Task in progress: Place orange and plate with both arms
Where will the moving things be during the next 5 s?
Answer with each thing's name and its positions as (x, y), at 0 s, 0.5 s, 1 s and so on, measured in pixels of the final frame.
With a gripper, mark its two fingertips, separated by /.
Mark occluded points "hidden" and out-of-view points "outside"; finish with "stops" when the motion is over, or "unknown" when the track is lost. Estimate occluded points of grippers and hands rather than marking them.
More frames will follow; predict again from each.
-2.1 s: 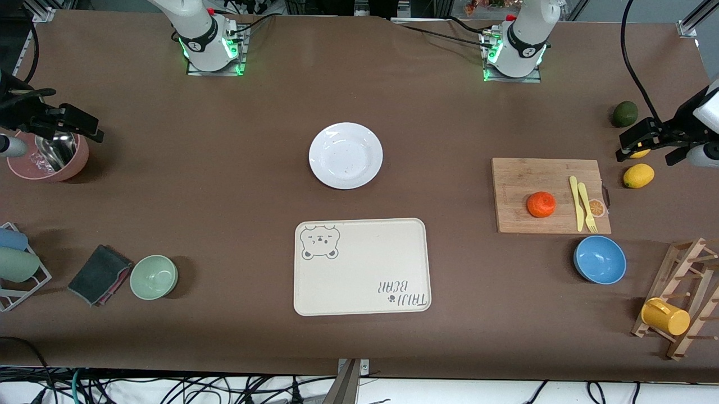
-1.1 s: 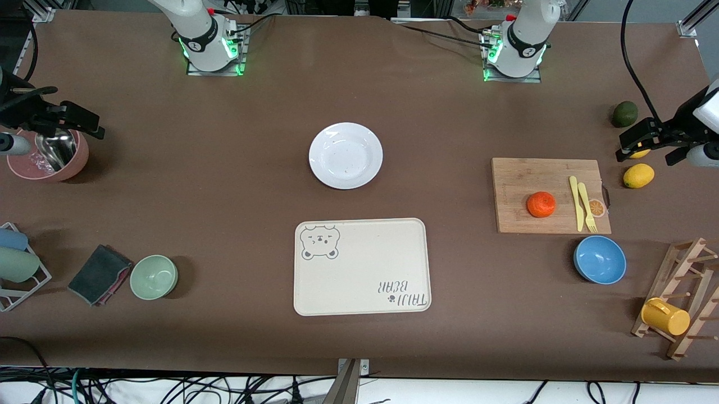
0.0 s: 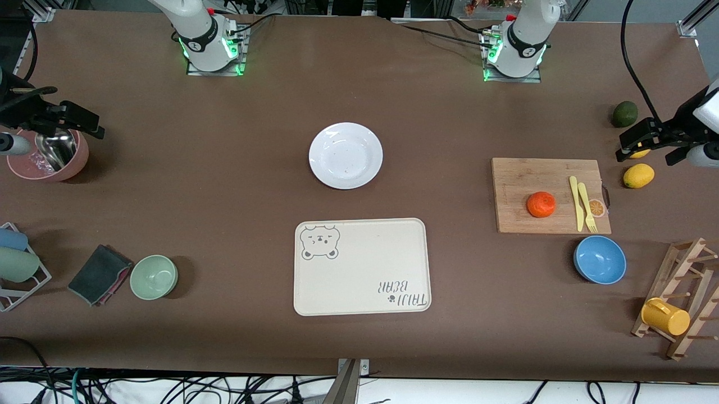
robot's left gripper: (619, 157)/(666, 160) (619, 157)/(666, 160) (619, 157)/(666, 160) (619, 157)/(666, 160) (619, 157)/(666, 160) (619, 157)/(666, 160) (619, 157)/(666, 160) (620, 157)/(667, 160) (607, 170)/(652, 174) (568, 199)/(605, 203) (540, 224)/(572, 226)

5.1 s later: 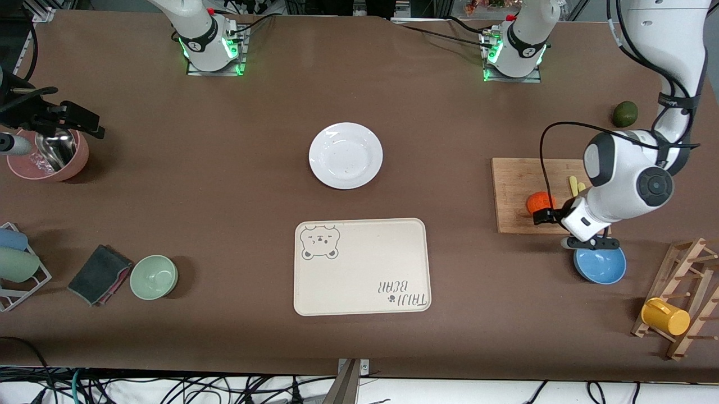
orange: (540, 204) (540, 204) (512, 202) (484, 199) hidden hidden hidden hidden hidden (344, 150) (344, 150)
robot's left gripper: (537, 222)/(568, 223) (530, 209)/(559, 210) (529, 208)/(550, 208) (482, 209)/(505, 207) (402, 178)/(425, 174) (345, 146)/(367, 144) (333, 153)/(354, 152) (329, 159)/(358, 157) (367, 180)/(398, 173) (441, 206)/(473, 195) (523, 216)/(556, 210)

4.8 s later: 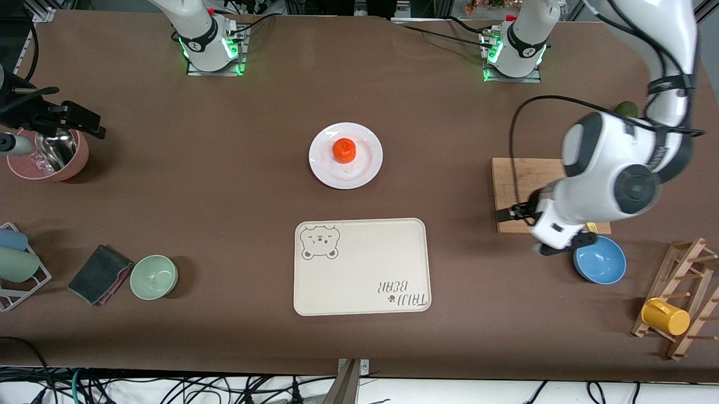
robot's left gripper: (499, 215)/(532, 208) (560, 208)/(596, 208) (615, 181)/(659, 185) (628, 163)/(675, 167) (628, 164)/(674, 168) (633, 169)/(679, 173) stops
robot's right gripper: (57, 134)/(102, 135) (56, 134)/(101, 135) (51, 134)/(95, 136) (56, 132)/(100, 133) (114, 133)/(149, 128) (177, 157)/(206, 149) (235, 166)/(256, 155) (275, 162)/(291, 150) (299, 163)/(312, 151) (306, 162)/(319, 151) (315, 160)/(323, 152)

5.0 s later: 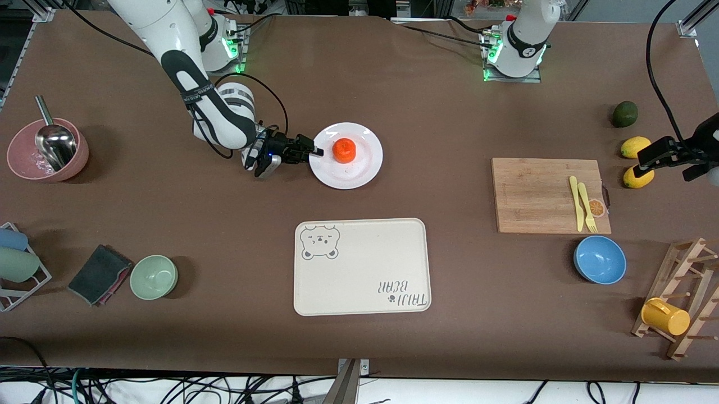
orange: (344, 150) (344, 150) (346, 150) (347, 168) (348, 199) (355, 225) (368, 243) (369, 254) stops
white plate: (346, 155) (346, 155) (348, 156) (349, 174) (349, 205) (355, 231) (367, 250) (369, 260) stops
robot's right gripper: (315, 160)/(323, 152) (320, 157)/(322, 155) (322, 157)/(322, 156) (323, 167)/(324, 167) (325, 191)/(326, 191) (318, 237)/(319, 237) (341, 248)/(342, 248) (337, 256)/(340, 256) (319, 262)/(335, 259) (269, 247)/(289, 237) (160, 197)/(184, 183)

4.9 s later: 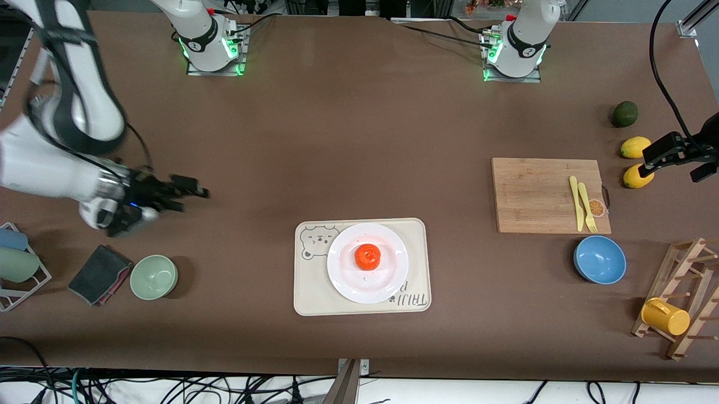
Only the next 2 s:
robot's right gripper: (182, 207)/(206, 194) (91, 160)/(128, 149) (55, 134)/(102, 131) (39, 138)/(87, 137) (31, 137)/(78, 137)

